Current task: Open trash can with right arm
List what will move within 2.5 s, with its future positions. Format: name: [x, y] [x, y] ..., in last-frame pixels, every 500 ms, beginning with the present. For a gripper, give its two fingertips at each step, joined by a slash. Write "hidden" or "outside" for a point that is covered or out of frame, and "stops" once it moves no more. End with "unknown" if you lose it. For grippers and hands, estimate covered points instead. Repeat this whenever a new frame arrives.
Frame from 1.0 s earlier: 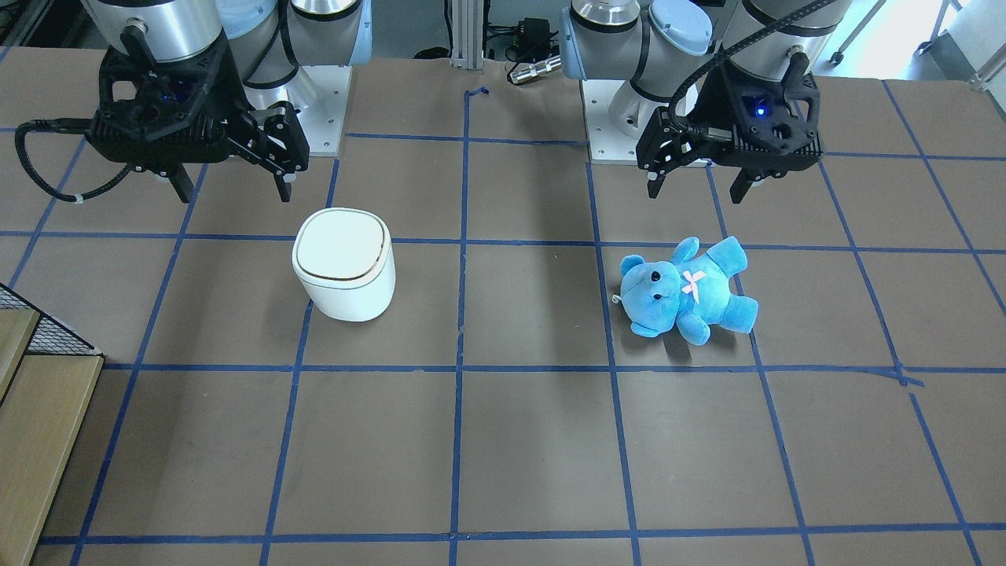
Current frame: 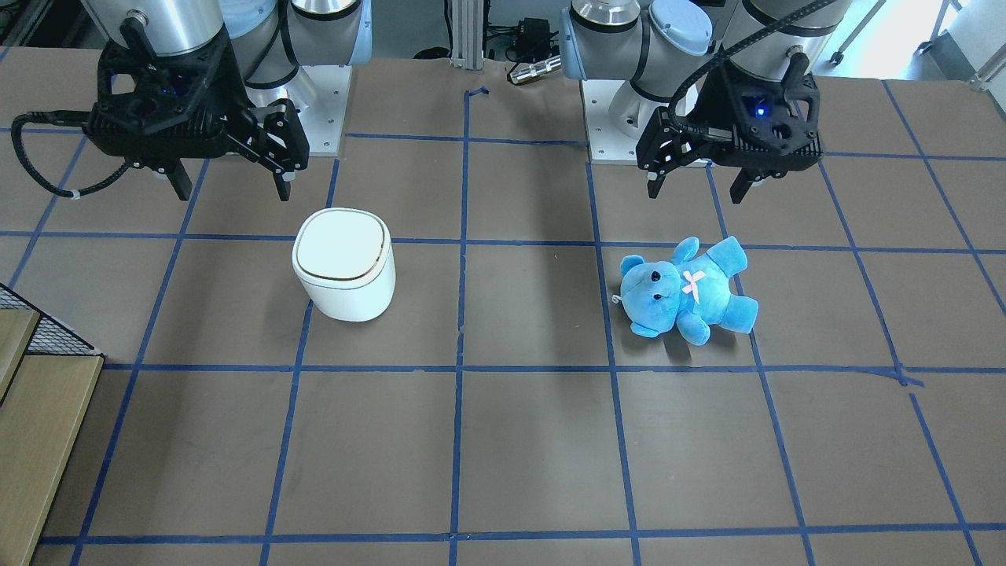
white trash can lid: [340, 242] [340, 242] [340, 242] [340, 242] [342, 240] [353, 227]
robot's right gripper: [281, 195]/[191, 193] [281, 195]/[190, 192] [300, 206]/[252, 205] [324, 235]/[324, 235] [328, 246]/[328, 246] [316, 210]/[267, 208]

